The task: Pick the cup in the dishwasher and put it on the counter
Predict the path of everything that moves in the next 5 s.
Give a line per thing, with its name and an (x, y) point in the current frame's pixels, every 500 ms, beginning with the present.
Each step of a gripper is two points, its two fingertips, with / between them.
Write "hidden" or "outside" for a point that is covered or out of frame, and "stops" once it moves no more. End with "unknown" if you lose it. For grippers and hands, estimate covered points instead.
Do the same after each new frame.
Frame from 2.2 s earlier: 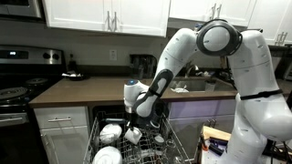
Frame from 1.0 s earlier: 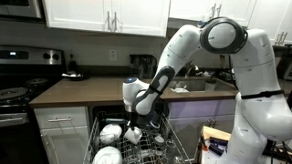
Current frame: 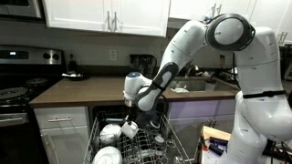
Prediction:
white mug: (130, 129) (130, 129) (127, 127) (123, 125) (121, 123) (122, 124) (120, 121) (116, 117) (114, 110) (111, 103) (109, 96)
gripper: (131, 122)/(130, 124) (132, 122)/(130, 124) (128, 120)/(127, 122) (126, 119)/(125, 120) (125, 117)/(124, 119) (126, 118)/(125, 120) (124, 116)/(123, 117) (121, 111)/(120, 113) (116, 105)/(115, 107) (112, 98)/(111, 99) (112, 89)/(110, 90)

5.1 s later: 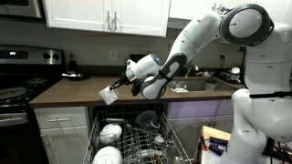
white mug: (109, 95) (109, 93) (109, 90) (108, 86) (107, 90) (109, 88) (110, 86) (111, 86) (112, 86) stops
gripper: (112, 88)/(111, 89) (112, 85)/(111, 86) (112, 83)/(110, 84) (111, 78)/(109, 79) (111, 84)/(109, 85) (111, 83)/(110, 84) (112, 78)/(110, 79) (113, 79)/(111, 80) (114, 80)/(112, 81) (114, 81)/(113, 82) (116, 82)/(114, 83)

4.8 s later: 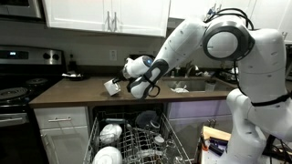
gripper: (115, 81)/(113, 82) (116, 83)/(115, 84) (117, 84)/(116, 85) (118, 84)/(117, 85) (119, 85)/(117, 86) (119, 85)/(117, 85) (119, 85)/(117, 86) (120, 84)/(116, 86) (124, 84)/(115, 88) (128, 84)/(118, 90) (131, 83)/(123, 89)

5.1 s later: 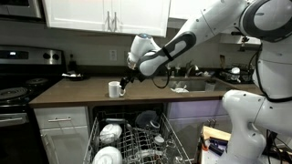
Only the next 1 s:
gripper: (131, 82)/(123, 88) (134, 80)/(126, 86) (136, 77)/(128, 83)

